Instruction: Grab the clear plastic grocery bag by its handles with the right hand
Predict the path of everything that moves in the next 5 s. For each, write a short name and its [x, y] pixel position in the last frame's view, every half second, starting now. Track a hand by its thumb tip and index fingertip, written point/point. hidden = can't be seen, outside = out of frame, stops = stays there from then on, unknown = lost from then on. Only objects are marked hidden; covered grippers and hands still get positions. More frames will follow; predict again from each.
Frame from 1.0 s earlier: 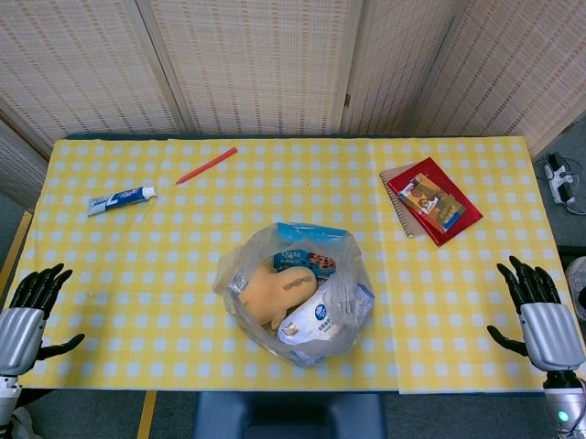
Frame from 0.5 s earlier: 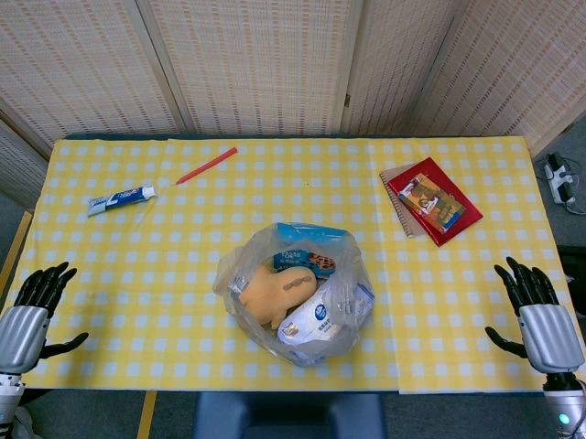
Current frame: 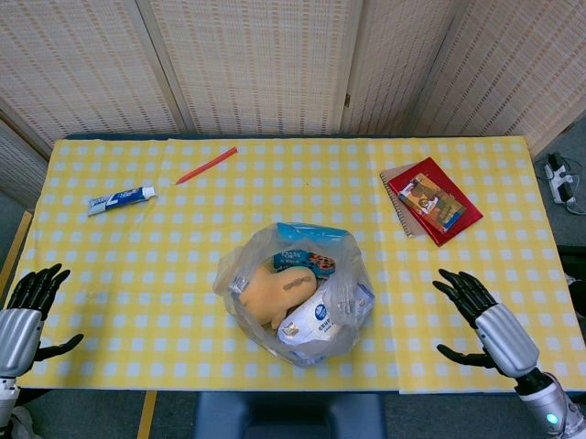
left robot hand: [82, 336]/[70, 271] [80, 335]/[66, 270] [77, 335]/[62, 270] [75, 337]/[58, 271] [72, 338]/[55, 272] [70, 339]/[51, 272] [70, 340]/[51, 273] [69, 340]/[49, 273] [67, 341]/[46, 274] [64, 341]/[41, 275] [62, 342]/[39, 275]
right robot hand: [438, 347]/[433, 283] [406, 364]/[387, 298] [380, 368]/[355, 300] [364, 367]/[336, 295] [352, 368]/[323, 292] [339, 370]/[306, 294] [325, 369]/[289, 292] [309, 365]/[270, 289] [291, 362]/[251, 289] [274, 360]/[234, 289] [263, 354]/[223, 282]

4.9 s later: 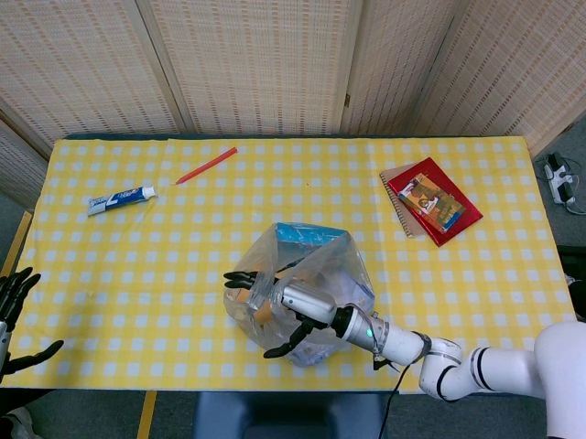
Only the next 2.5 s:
right robot hand: [265, 356]/[224, 284] [254, 349]/[216, 273] [249, 346]/[211, 267] [255, 330]/[221, 245] [270, 259]/[257, 244] [276, 233]/[276, 246]

